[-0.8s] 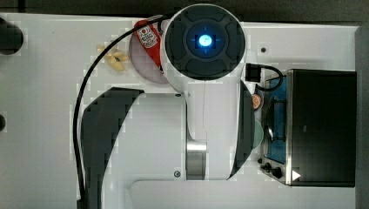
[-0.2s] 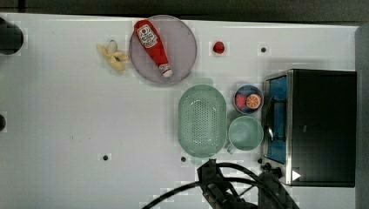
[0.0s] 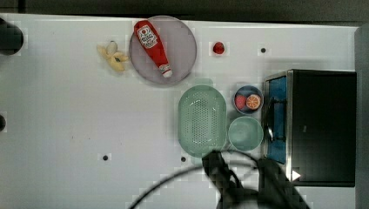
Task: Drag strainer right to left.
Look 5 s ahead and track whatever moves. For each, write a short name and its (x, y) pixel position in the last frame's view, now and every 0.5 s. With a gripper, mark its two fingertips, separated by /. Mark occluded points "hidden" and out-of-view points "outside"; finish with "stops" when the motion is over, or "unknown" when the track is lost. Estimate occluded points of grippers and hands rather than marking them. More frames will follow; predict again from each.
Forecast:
green oval strainer: (202, 121) (202, 121) (202, 121) (202, 121) (201, 120) (193, 117) (180, 118) (161, 120) (141, 120) (125, 119) (105, 118)
gripper: (244, 201)/(216, 162) (206, 157)/(191, 129) (202, 148)/(198, 122) (198, 134)/(194, 110) (191, 142)/(189, 119) (175, 136)/(172, 113) (163, 136)/(163, 113) (139, 141)/(138, 118) (128, 143)/(126, 119) (109, 138)/(109, 115) (83, 134)/(84, 111)

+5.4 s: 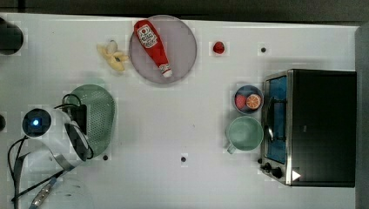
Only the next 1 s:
green oval strainer: (90, 121) (82, 123) (84, 123)
gripper: (76, 140)/(77, 117) (66, 143)/(67, 119) (68, 155)/(69, 128)

